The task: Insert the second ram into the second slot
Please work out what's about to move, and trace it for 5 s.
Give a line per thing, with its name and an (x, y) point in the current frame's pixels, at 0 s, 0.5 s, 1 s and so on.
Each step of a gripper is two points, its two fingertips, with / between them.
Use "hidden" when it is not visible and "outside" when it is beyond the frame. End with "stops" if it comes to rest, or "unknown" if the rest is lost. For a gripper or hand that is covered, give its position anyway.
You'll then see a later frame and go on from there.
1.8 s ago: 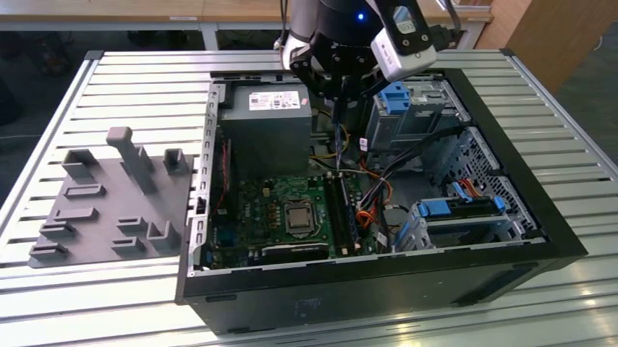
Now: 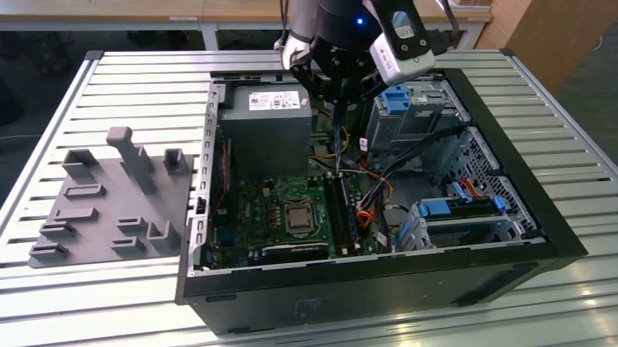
RAM stick: (338, 141) (338, 142) (338, 143) (338, 145) (338, 147) (338, 149) (339, 151) (339, 153) (339, 155) (339, 157) (339, 161)
gripper: (340, 122)/(339, 121) (340, 123)/(339, 122) (340, 123)/(339, 123) (340, 124)/(338, 124) (340, 125)/(338, 125) (340, 127)/(338, 127) (339, 129)/(338, 129) (339, 130)/(338, 130) (339, 131)/(337, 131) (339, 133)/(337, 133) (339, 136)/(337, 136)

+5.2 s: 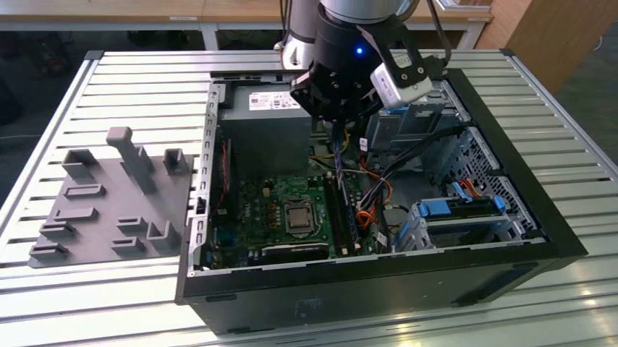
RAM stick: (339, 163) (339, 165) (339, 168) (339, 170) (339, 173) (339, 175) (339, 177) stops
gripper: (339, 138)/(337, 138) (338, 140)/(337, 140) (338, 142)/(337, 142) (338, 144)/(336, 144) (338, 146)/(336, 146) (338, 148)/(336, 148) stops

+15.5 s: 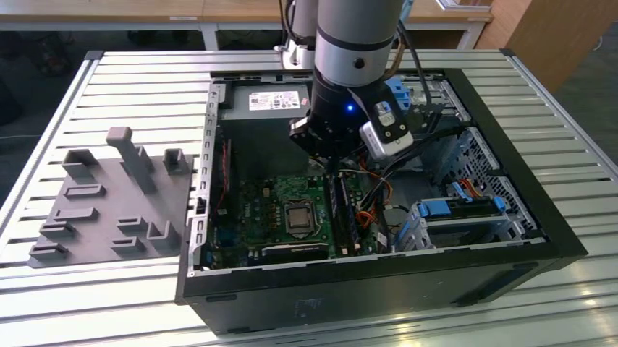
gripper: (334, 170)/(332, 170) (333, 170)/(332, 170) (333, 171)/(332, 171) (333, 172)/(332, 172) (333, 172)/(332, 172) (333, 173)/(332, 173) (333, 175)/(332, 175) (333, 176)/(331, 176) (333, 178)/(332, 178) stops

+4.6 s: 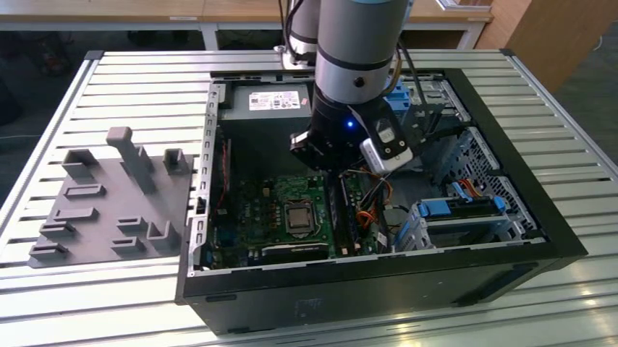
RAM stick: (336, 207) (337, 208) (338, 209) (338, 211) (339, 212) (339, 214) (339, 215) (341, 216) stops
gripper: (333, 182)/(332, 182) (334, 182)/(333, 182) (335, 184)/(333, 184) (335, 186)/(334, 187) (336, 188)/(335, 189) (336, 191)/(334, 191) (336, 191)/(335, 191) (338, 192)/(337, 192) stops

